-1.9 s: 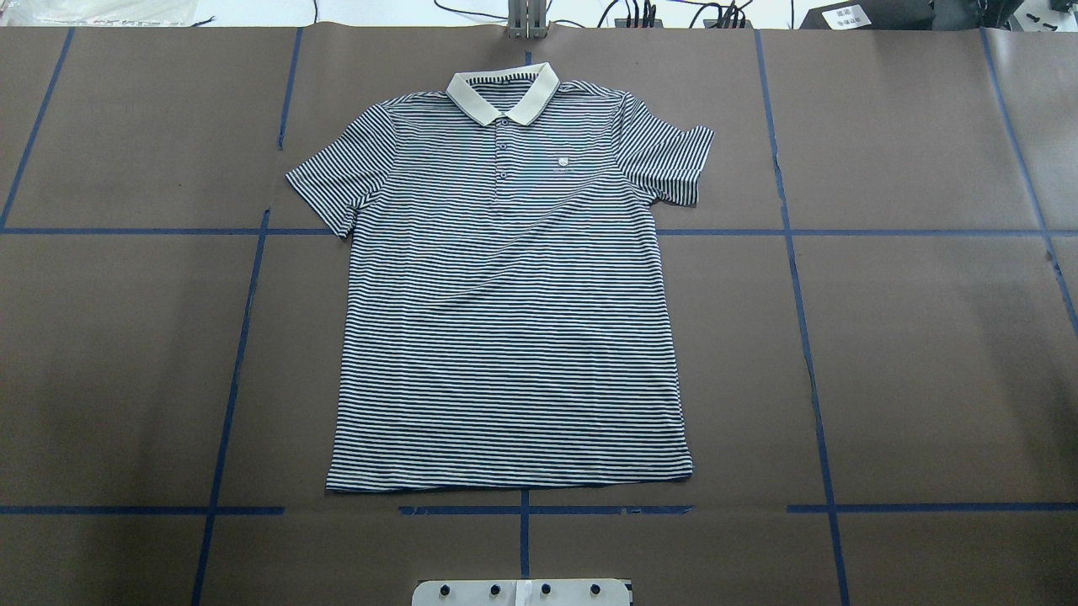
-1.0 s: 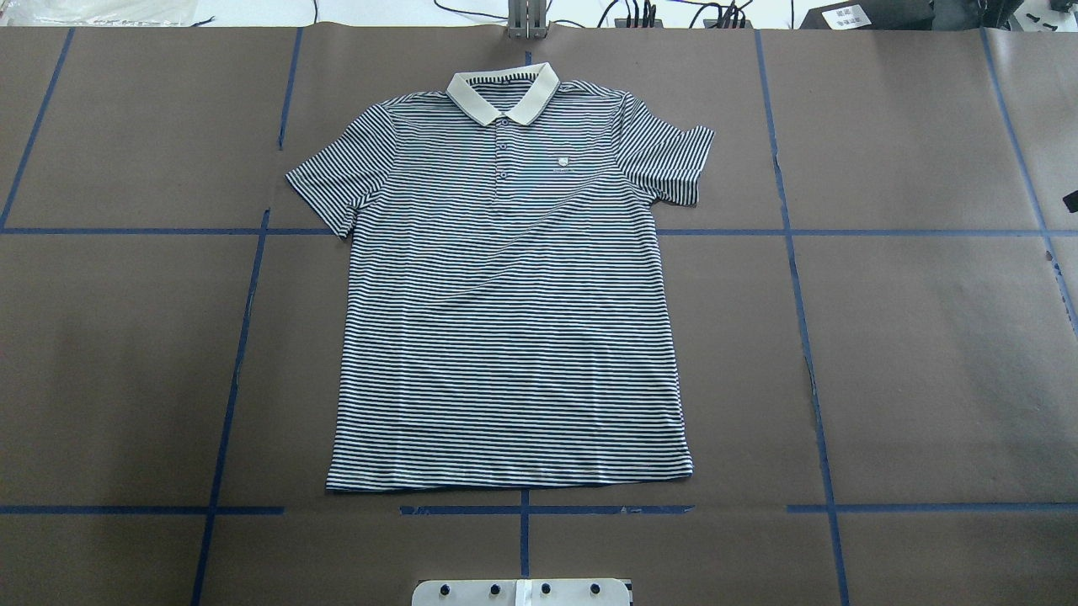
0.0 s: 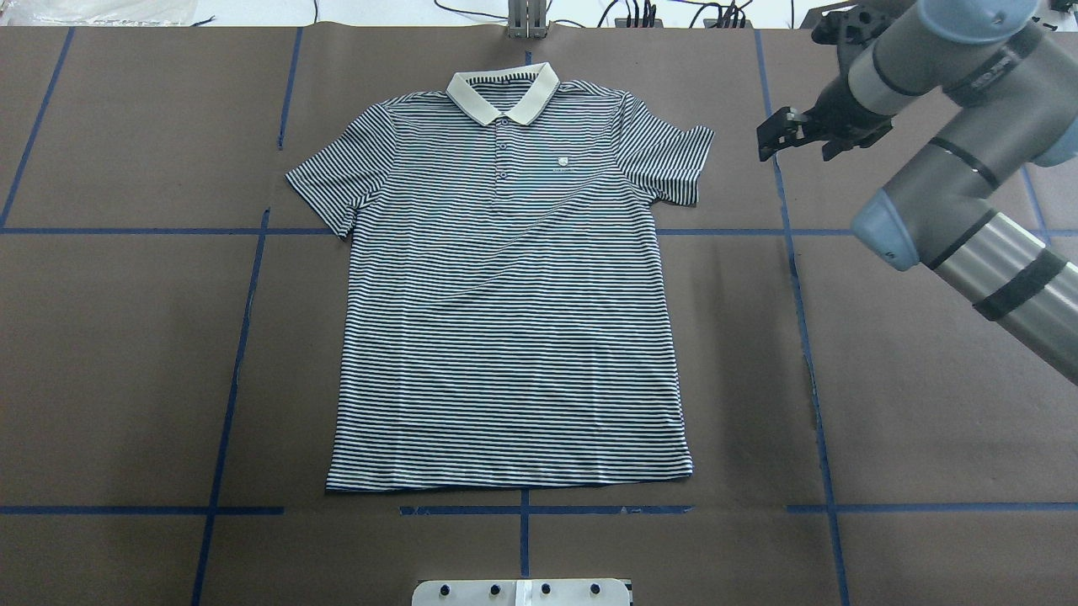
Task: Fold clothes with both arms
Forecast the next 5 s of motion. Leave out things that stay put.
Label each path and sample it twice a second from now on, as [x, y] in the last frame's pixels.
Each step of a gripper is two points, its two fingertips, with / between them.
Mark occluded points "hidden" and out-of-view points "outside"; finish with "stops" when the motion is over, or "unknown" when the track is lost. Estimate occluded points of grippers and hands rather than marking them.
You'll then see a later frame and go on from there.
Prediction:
robot's right gripper: [767, 157]/[825, 156] [703, 150]/[756, 151] [669, 124]/[723, 123] [677, 128]/[730, 125] [687, 135]/[739, 130] [685, 137]/[734, 133] [680, 140]/[724, 136] [693, 141]/[705, 140] [683, 126]/[684, 125] [626, 128]/[627, 127] [576, 138]/[577, 138]

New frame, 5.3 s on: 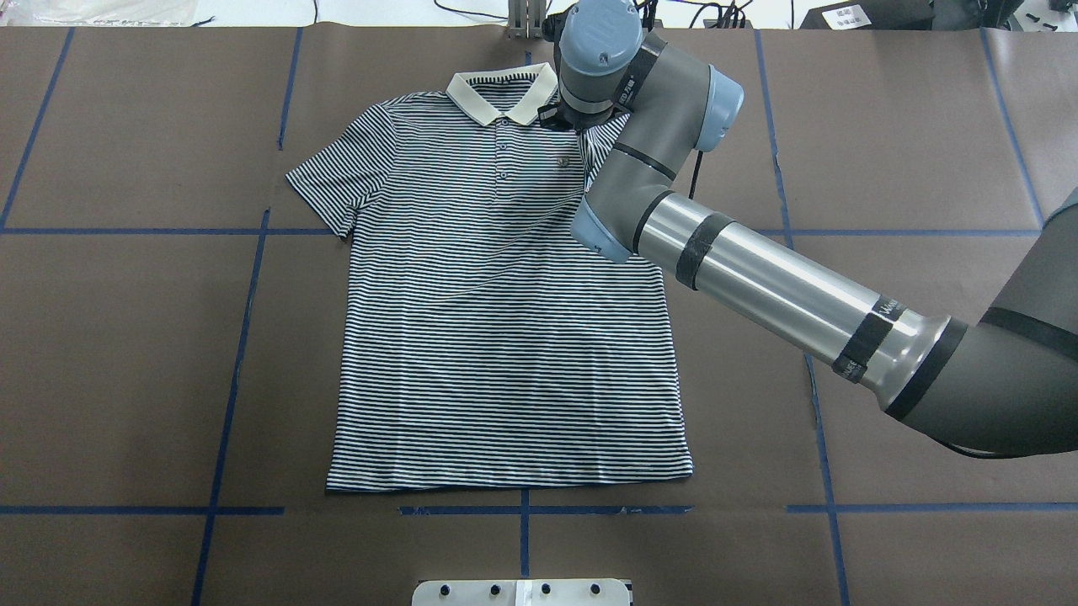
robot's left gripper: outside outside outside [27, 61]/[92, 66] [192, 119]/[253, 108] [260, 167]/[315, 155] [277, 178]/[328, 168] [282, 180]/[326, 172] [298, 176]/[317, 173] [331, 162]/[333, 162] [389, 133]/[390, 132]
robot's right gripper: [578, 130]/[579, 130] [570, 122]/[573, 122] [526, 125]/[574, 118] [536, 128]/[596, 128] [589, 136]/[656, 142] [612, 152]/[679, 157] [608, 152]/[675, 157] [607, 151]/[674, 157] [608, 152]/[675, 157] [614, 157]/[681, 161] [622, 162]/[687, 166]

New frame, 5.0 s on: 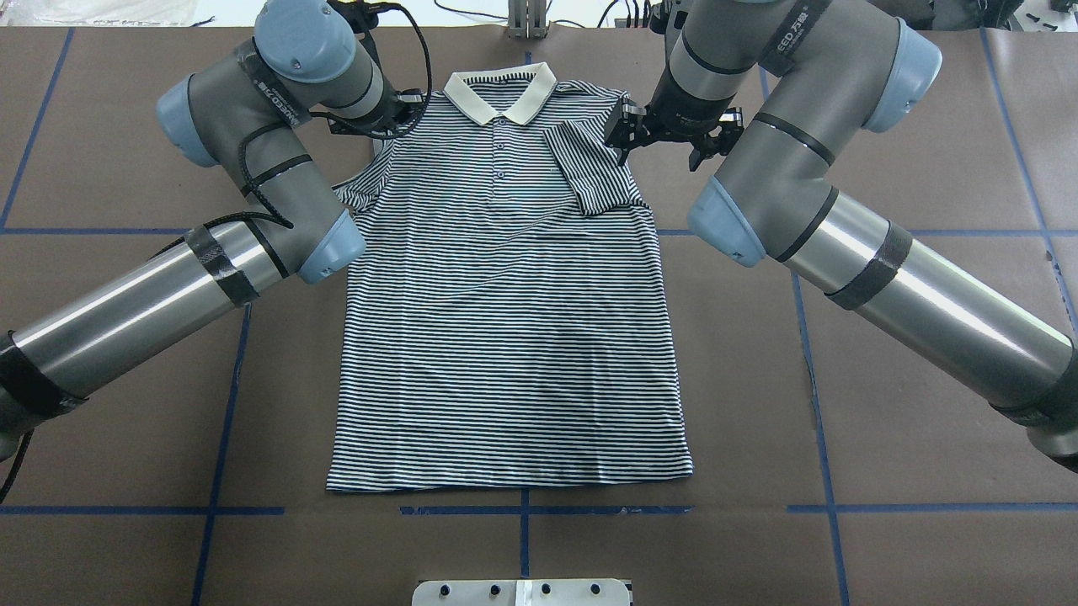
robot's left gripper: [387, 133]/[389, 133] [420, 140]/[421, 139] [434, 144]/[436, 144] [429, 146]/[464, 135] [414, 161]/[469, 146] [358, 189]/[420, 178] [347, 201]/[411, 190] stops
robot's right gripper: [621, 162]/[687, 166] [627, 164]/[691, 168] [626, 162]/[690, 167] [625, 162]/[689, 167] [624, 181]/[688, 188] [626, 270]/[692, 280] [586, 338]/[653, 349] [583, 377]/[649, 385] [604, 385]/[670, 393] [625, 414]/[690, 421] [636, 440]/[702, 446]

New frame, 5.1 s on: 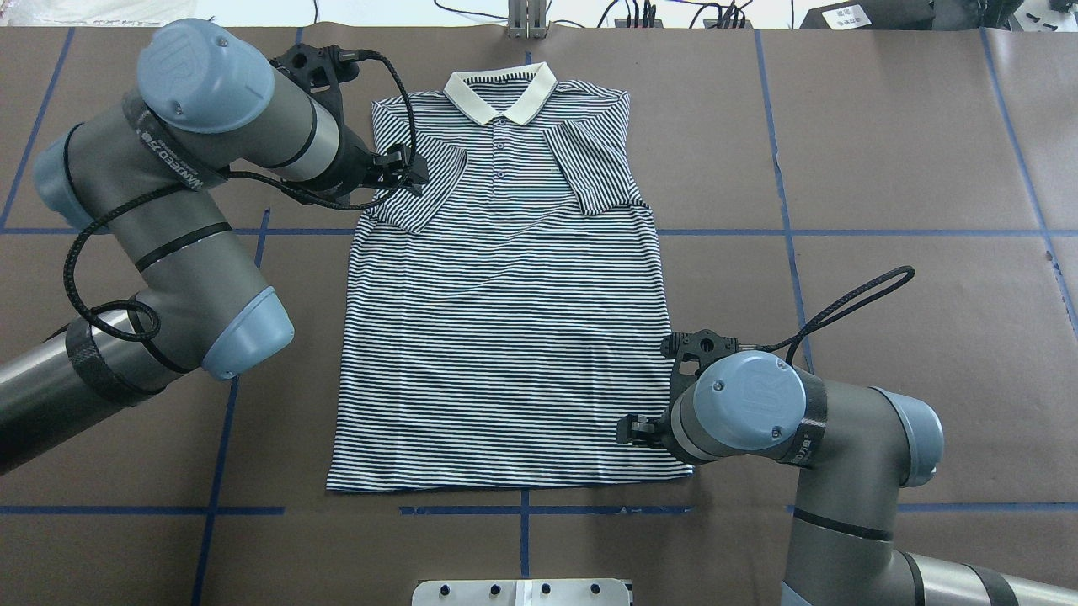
robot's left gripper: [352, 200]/[417, 189] [353, 200]/[418, 189] [353, 200]/[418, 189] [354, 200]/[419, 189] [355, 199]/[420, 188] [352, 254]/[416, 240] [338, 392]/[400, 367] [333, 479]/[393, 447] [325, 498]/[384, 466] [329, 500]/[382, 470] [350, 490]/[370, 479]
robot's right gripper: [639, 441]/[704, 448] [649, 451]/[714, 456] [659, 457]/[707, 461] [671, 459]/[693, 461] [673, 459]/[675, 459] [661, 451]/[663, 451] [651, 439]/[653, 440] [638, 435]/[640, 435] [638, 432]/[640, 432] stops

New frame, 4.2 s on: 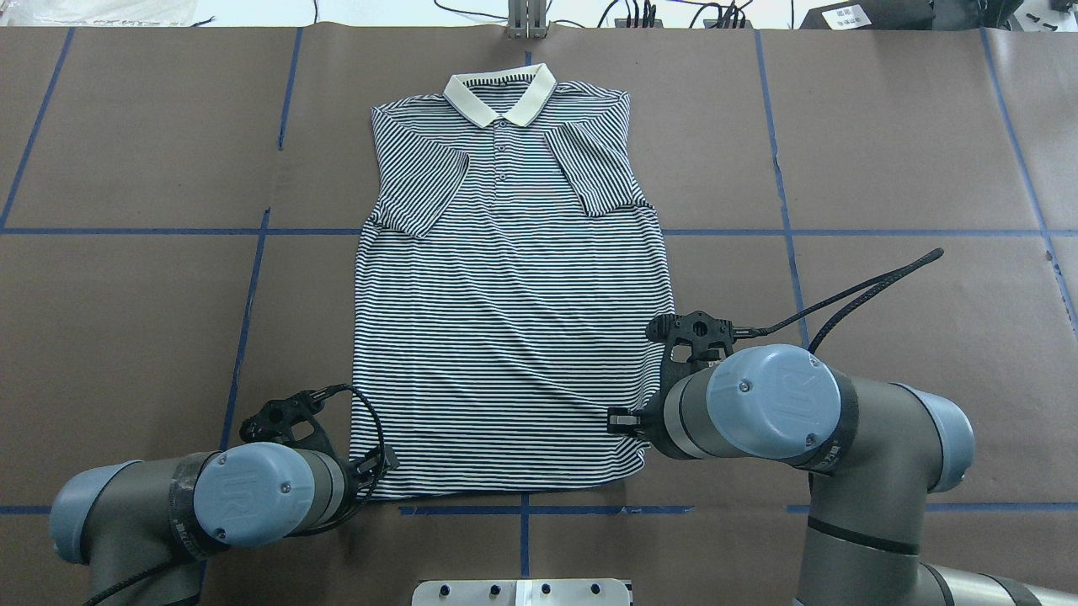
striped polo shirt: [509, 291] [508, 291] [507, 291] [507, 291] [510, 337] [512, 343] [511, 305] [510, 268] [501, 256] [499, 247] [499, 243]
robot's left gripper: [326, 500]/[384, 468] [331, 499]/[381, 472] [352, 490]/[371, 480] [363, 484]/[365, 483] [363, 509]/[365, 508] [336, 549]/[339, 548] [324, 439]/[326, 439] [334, 314]/[336, 313] [329, 229]/[331, 228] [334, 191]/[336, 191] [336, 194]/[338, 193]
robot's right gripper: [639, 431]/[641, 431] [640, 427]/[642, 427] [641, 426]/[643, 427] [644, 427]/[646, 427] [675, 475]/[677, 476] [687, 508]/[689, 508] [655, 369]/[657, 369] [665, 244]/[667, 243] [638, 194]/[640, 194] [628, 149]/[629, 149] [618, 130]/[619, 130]

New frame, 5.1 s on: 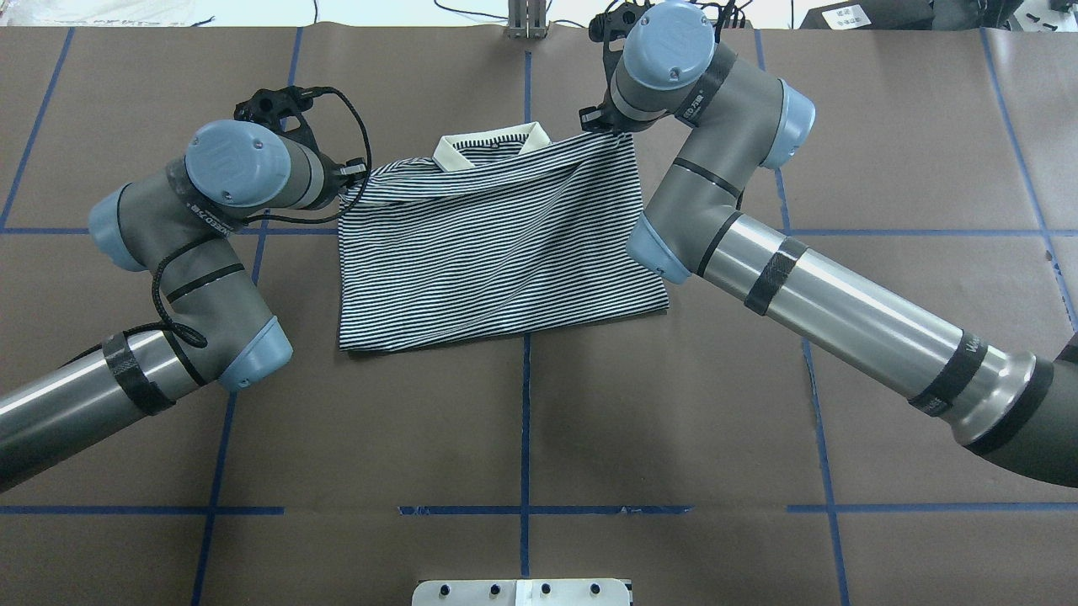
robot's left gripper: [340, 192]/[341, 191] [343, 177]/[344, 177] [341, 170]/[342, 170] [341, 167]/[342, 166] [347, 164]/[349, 164] [339, 164]/[357, 159] [321, 155]/[379, 138] [330, 149]/[389, 131] stops
robot's right gripper: [616, 129]/[618, 128] [619, 131]/[621, 131] [621, 133]/[623, 133] [620, 132]/[621, 132] [617, 131]/[619, 131] [605, 136]/[627, 133] [630, 183]/[686, 180] [633, 240]/[689, 243] [619, 273]/[671, 274] [618, 279]/[668, 280] [628, 283]/[665, 284]

